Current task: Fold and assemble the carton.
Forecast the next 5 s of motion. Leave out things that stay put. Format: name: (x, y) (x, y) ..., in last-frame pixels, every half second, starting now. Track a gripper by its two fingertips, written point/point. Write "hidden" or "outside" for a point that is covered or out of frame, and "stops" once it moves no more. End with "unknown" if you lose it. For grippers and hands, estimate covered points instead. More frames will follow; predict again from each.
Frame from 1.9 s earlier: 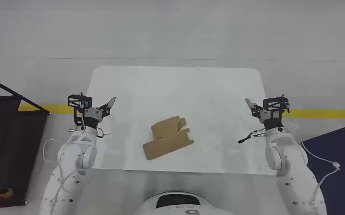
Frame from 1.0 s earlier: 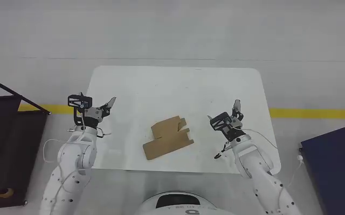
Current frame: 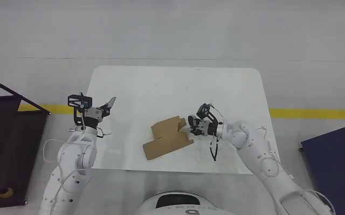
brown cardboard carton: (168, 138) (165, 139) (163, 140) (162, 138) (170, 125) (177, 113) (180, 107) (181, 104) (183, 104) (180, 103) (177, 101)
robot's left gripper: (82, 93)/(117, 99) (82, 93)/(117, 99) (82, 93)/(117, 99) (82, 93)/(117, 99) (82, 93)/(117, 99) (82, 93)/(117, 99) (96, 97)/(128, 108) (129, 111)/(156, 132) (128, 103)/(157, 114) (131, 110)/(155, 115) (151, 116)/(145, 105)
robot's right gripper: (181, 131)/(189, 119) (183, 138)/(188, 126) (179, 137)/(183, 129) (179, 135)/(179, 134) (179, 123)/(179, 123) (198, 107)/(198, 107) (197, 108)/(197, 107) (203, 104)/(203, 104) (207, 100)/(207, 100) (205, 101)/(205, 101) (203, 97)/(203, 97)

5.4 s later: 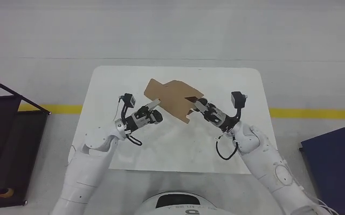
brown cardboard carton: (174, 99) (171, 97) (169, 96) (166, 94) (160, 90) (154, 86) (153, 87) (166, 102) (168, 113) (168, 110) (169, 106)
robot's left gripper: (161, 114)/(158, 100) (166, 111)/(167, 98) (165, 105)/(165, 94) (166, 98)/(166, 98) (154, 93)/(154, 93) (150, 93)/(150, 93) (141, 83)/(141, 83) (156, 100)/(156, 99) (158, 113)/(158, 113) (158, 117)/(158, 116) (151, 117)/(147, 106)
robot's right gripper: (195, 101)/(195, 101) (193, 103)/(193, 103) (190, 103)/(191, 103) (188, 104)/(188, 104) (196, 105)/(196, 96) (209, 108)/(206, 93) (205, 110)/(202, 96) (208, 99)/(191, 102) (198, 100)/(186, 108) (182, 113)/(179, 116) (181, 112)/(181, 112)

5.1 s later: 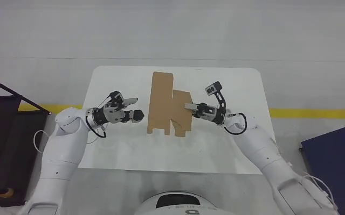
brown cardboard carton: (169, 105) (193, 77) (200, 62) (188, 65) (187, 67) (186, 69) (186, 73) (187, 78) (188, 81) (189, 84) (189, 86)
robot's left gripper: (144, 114)/(135, 96) (131, 115)/(111, 86) stops
robot's right gripper: (184, 105)/(184, 105) (220, 77)/(220, 77) (221, 77)/(221, 77) (212, 72)/(212, 72) (200, 76)/(200, 76) (203, 79)/(203, 79) (190, 88)/(190, 89) (195, 95)/(195, 95) (198, 92)/(198, 92) (198, 92)/(198, 92) (202, 91)/(202, 91)

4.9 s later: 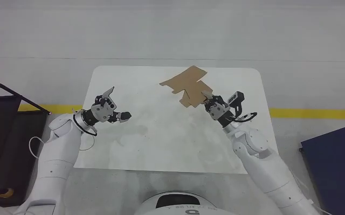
brown cardboard carton: (189, 87) (187, 86) (176, 102) (173, 115) (174, 115) (176, 109) (176, 108) (176, 106) (176, 105) (175, 105) (174, 103)
robot's left gripper: (131, 115)/(111, 86) (131, 115)/(111, 86) (132, 114)/(109, 83) (147, 117)/(128, 82) (150, 115)/(131, 83) (152, 128)/(144, 106) (159, 126)/(155, 112) (163, 121)/(159, 102) (164, 111)/(162, 105) (165, 108)/(165, 102) (165, 104)/(165, 103)
robot's right gripper: (202, 90)/(202, 91) (202, 90)/(202, 90) (184, 108)/(184, 108) (184, 120)/(184, 120) (188, 117)/(188, 117) (190, 111)/(189, 111) (188, 108)/(188, 109) stops

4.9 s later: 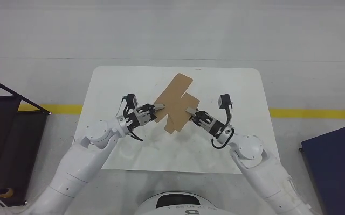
brown cardboard carton: (176, 104) (166, 95) (157, 86) (169, 92) (171, 97) (175, 97) (184, 94) (192, 93) (193, 90) (191, 87) (189, 89)
robot's left gripper: (165, 104)/(165, 104) (153, 96)/(152, 95) (151, 96)/(151, 96) (160, 101)/(160, 101) (162, 107)/(162, 107) (162, 107)/(162, 107) (143, 101)/(142, 88) (142, 120)/(128, 87) (146, 122)/(131, 91) (157, 129)/(152, 111) (167, 128)/(166, 112)
robot's right gripper: (186, 108)/(186, 108) (205, 102)/(200, 109) (209, 109)/(207, 112) (191, 110)/(198, 109) (193, 106)/(196, 104) (195, 104)/(195, 104) (204, 99)/(204, 99) (213, 96)/(213, 96) (208, 98)/(208, 98) (215, 90)/(215, 90) (213, 91)/(213, 91)

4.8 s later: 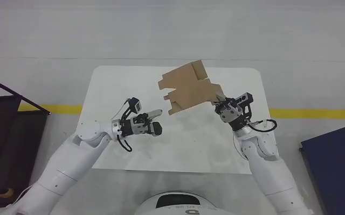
brown cardboard carton: (189, 88) (189, 90) (187, 91) (185, 92) (180, 92) (177, 95) (177, 96) (175, 98) (173, 102) (170, 108) (168, 113)
robot's left gripper: (162, 128)/(160, 110) (170, 122)/(171, 111) (173, 117)/(173, 109) (173, 112)/(172, 107) (167, 103)/(164, 98) (169, 105)/(167, 99) (168, 106)/(168, 103) (169, 107)/(169, 103) (166, 104)/(166, 104) (153, 101)/(153, 101) (158, 117)/(158, 117)
robot's right gripper: (214, 91)/(214, 91) (212, 91)/(212, 92) (211, 92)/(211, 93) (210, 94)/(210, 94) (206, 95)/(205, 95) (202, 97)/(202, 97) (201, 97)/(201, 98) (198, 99)/(198, 100) (197, 101)/(196, 102) (230, 88)/(207, 108) (236, 83)/(209, 104)

